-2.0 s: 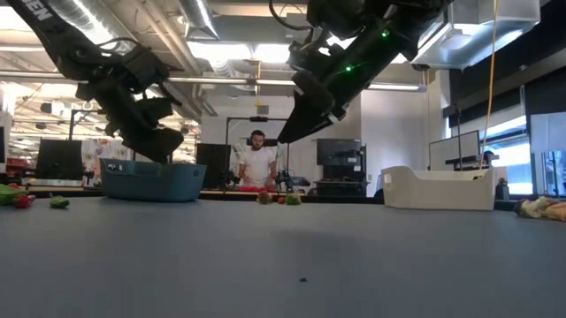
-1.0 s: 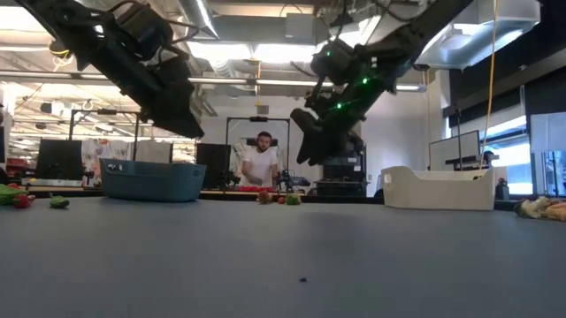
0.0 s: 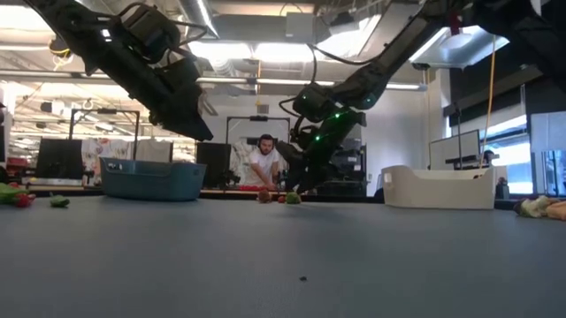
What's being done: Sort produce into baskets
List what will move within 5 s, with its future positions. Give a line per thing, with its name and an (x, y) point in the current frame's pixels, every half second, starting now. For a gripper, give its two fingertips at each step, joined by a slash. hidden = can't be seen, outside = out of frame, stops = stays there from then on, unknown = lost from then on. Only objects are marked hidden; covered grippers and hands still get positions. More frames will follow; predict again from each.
green broccoli floret: (293, 199) (291, 198) (287, 199) (287, 199) (287, 199) (287, 199) (287, 199) (287, 199) (288, 199) (288, 199) (286, 189)
robot's left gripper: (205, 141)/(212, 140) (207, 138)/(214, 138) (221, 132)/(228, 130) (236, 148)/(244, 146) (237, 163)/(246, 163) (247, 175)/(255, 176) (268, 152)/(274, 150) (284, 170)/(289, 170) (286, 196)/(286, 199) (289, 196)/(288, 197) (287, 190)/(287, 190)
robot's right gripper: (287, 190)/(298, 193) (294, 194)/(304, 198) (291, 191)/(300, 194) (286, 186)/(296, 190) (285, 188)/(295, 194) (293, 194)/(294, 195) (301, 169)/(301, 169) (325, 164)/(329, 165) (336, 176)/(341, 178) (328, 175)/(332, 177) (328, 173)/(332, 174)

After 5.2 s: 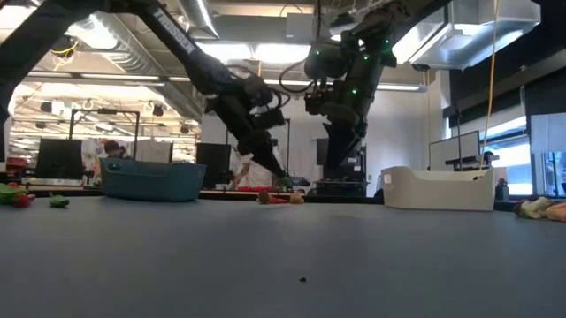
green broccoli floret: (285, 183) (255, 151) (213, 140) (169, 163) hidden hidden hidden hidden hidden hidden hidden
brown mushroom with pale stem: (264, 197) (264, 197) (264, 197) (264, 197) (264, 197) (264, 197) (264, 197) (264, 197) (259, 197) (252, 198) (248, 198)
robot's left gripper: (283, 174)/(283, 174) (256, 143)/(256, 143) (210, 139)/(210, 139) (167, 165)/(167, 165) (166, 167)/(170, 170) (195, 141)/(200, 144) (246, 133)/(252, 132) (265, 174)/(269, 175) (282, 183)/(286, 184) (275, 204)/(278, 204) (278, 205)/(278, 205)
robot's right gripper: (329, 167)/(333, 168) (344, 190)/(346, 188) (325, 184)/(329, 184) (326, 185)/(330, 185) (324, 184)/(329, 184) (324, 184)/(329, 185) (315, 179)/(320, 180) stops

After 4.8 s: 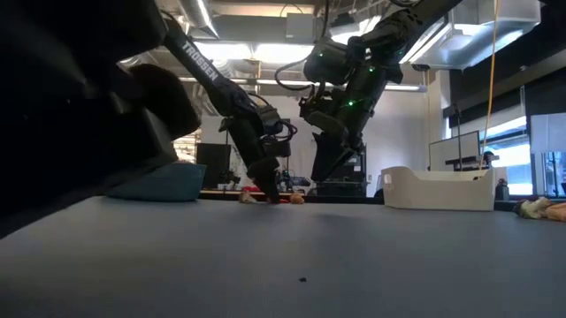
red chili pepper: (279, 201) (279, 192) (285, 167) (303, 147) (328, 142) (338, 134) (340, 133) (355, 141) (374, 151) (418, 165) hidden
robot's left gripper: (278, 204)/(278, 205) (277, 201)/(277, 202) (282, 164)/(282, 164) (303, 145)/(303, 145) (329, 143)/(329, 143) (340, 134)/(340, 133) (342, 131)/(342, 131) (335, 129)/(334, 125) (284, 130)/(285, 126) (278, 159)/(280, 157) (264, 173)/(268, 173)
robot's right gripper: (314, 179)/(319, 180) (315, 179)/(320, 180) (335, 171)/(340, 171) (351, 150)/(355, 152) (361, 119)/(365, 126) (346, 124)/(348, 128) (348, 128)/(349, 128) (350, 130)/(350, 130) (382, 144)/(382, 144) (424, 159)/(426, 159) (418, 158)/(428, 157)

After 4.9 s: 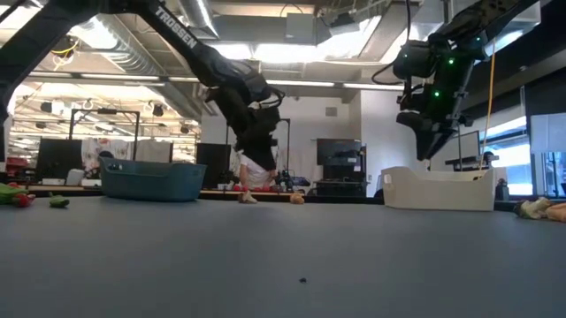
brown mushroom with pale stem: (248, 198) (248, 198) (248, 198) (250, 198) (251, 198) (250, 197) (247, 187) (255, 134) (285, 89) (304, 80) (317, 78)
robot's left gripper: (270, 170)/(274, 169) (253, 182)/(256, 182) (249, 192)/(250, 193) (250, 204)/(250, 204) (253, 202)/(254, 202) (252, 200)/(255, 199) (248, 199)/(248, 199) (256, 134)/(257, 134) (293, 91)/(291, 89) (314, 70)/(312, 69) (316, 71)/(314, 70)
robot's right gripper: (419, 158)/(426, 157) (416, 159)/(427, 158) (416, 159)/(427, 158) (414, 154)/(423, 154) (397, 131)/(406, 134) (396, 131)/(406, 134) (373, 118)/(381, 123) (349, 104)/(356, 111) (333, 78)/(336, 89) (315, 61)/(316, 71) (316, 66)/(316, 68)

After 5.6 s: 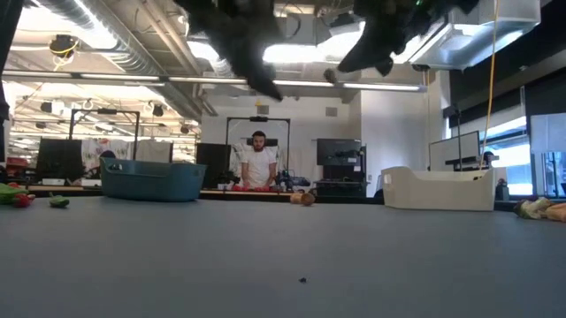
brown mushroom with pale stem: (333, 75) (423, 58) (553, 61) hidden hidden hidden hidden hidden hidden hidden hidden
robot's left gripper: (279, 101)/(274, 95) (272, 136)/(270, 133) (280, 132)/(279, 129) (282, 131)/(280, 128) (284, 129)/(282, 126) (286, 128)/(284, 124) (287, 129)/(284, 122) (278, 137)/(280, 134) (296, 153)/(298, 152) (301, 182)/(301, 181) (296, 183)/(297, 184)
robot's right gripper: (340, 67)/(340, 67) (426, 47)/(426, 48) outside outside outside outside (491, 72)/(489, 88) (411, 140)/(416, 136) (382, 158)/(395, 155) (379, 157)/(392, 155) (372, 154)/(386, 153)

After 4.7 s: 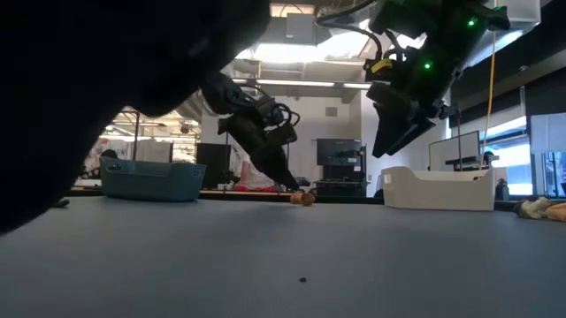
pale orange vegetable piece: (297, 199) (297, 199) (297, 199) (297, 199) (305, 164) (340, 123) (364, 109) (368, 106) (387, 105) hidden hidden
robot's left gripper: (298, 188)/(298, 188) (297, 181)/(299, 184) (298, 192)/(299, 194) (298, 200)/(298, 200) (301, 164)/(301, 164) (341, 126)/(341, 125) (367, 107)/(368, 105) (367, 107)/(368, 106) (354, 114)/(354, 109) (298, 145)/(294, 140) (296, 146)/(293, 141)
robot's right gripper: (375, 155)/(389, 154) (371, 154)/(386, 153) (367, 151)/(381, 152) (366, 151)/(381, 152) (366, 130)/(379, 133) (357, 84)/(367, 87) (363, 96)/(368, 97) (370, 101)/(370, 101) (381, 95)/(381, 96) (460, 82)/(460, 83) outside

